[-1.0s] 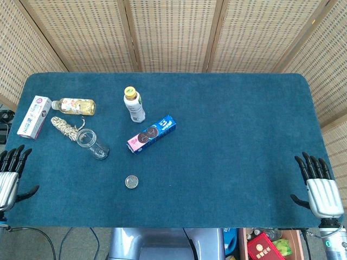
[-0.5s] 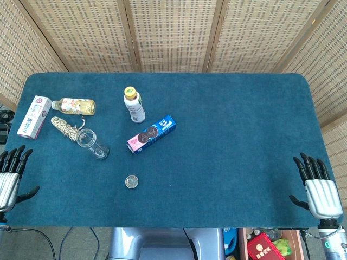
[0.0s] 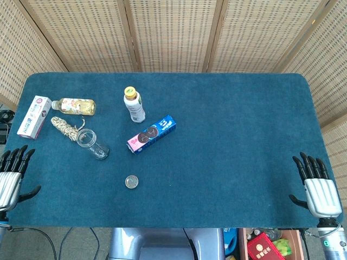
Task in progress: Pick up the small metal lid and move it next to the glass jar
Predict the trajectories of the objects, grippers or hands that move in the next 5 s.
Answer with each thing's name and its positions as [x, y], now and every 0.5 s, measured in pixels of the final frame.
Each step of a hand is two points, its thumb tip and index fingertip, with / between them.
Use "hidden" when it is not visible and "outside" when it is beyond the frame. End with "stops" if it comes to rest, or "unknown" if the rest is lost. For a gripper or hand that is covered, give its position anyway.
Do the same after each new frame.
left robot hand: [41, 186]/[35, 149] [50, 185]/[47, 148] [81, 185]/[93, 152] [104, 184]/[113, 167] [118, 179]/[123, 170] [126, 181]/[129, 176] [130, 182]/[133, 177] [131, 181]/[134, 177] [132, 181]/[134, 177] [131, 181]/[133, 178] [130, 178]/[132, 175]
right robot hand: [290, 196]/[293, 157] [291, 196]/[295, 157] [292, 196]/[297, 157] [293, 194]/[300, 156] [295, 194]/[302, 155] stops

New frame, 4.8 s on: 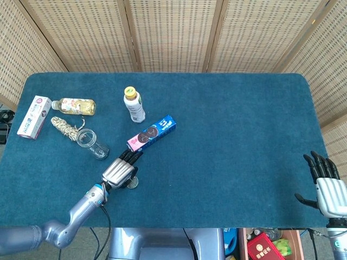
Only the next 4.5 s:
small round metal lid: [132, 182] [131, 175] [123, 161] [103, 140] [88, 135] [83, 135] [85, 137] stops
left robot hand: [131, 180]/[132, 178] [129, 175]/[131, 172] [121, 161]/[123, 158] [100, 139]/[101, 135] [85, 134]/[86, 131] [80, 134]/[81, 131] [82, 136]/[82, 133] [80, 136]/[81, 133] [79, 134]/[85, 122] [75, 144]/[77, 109]

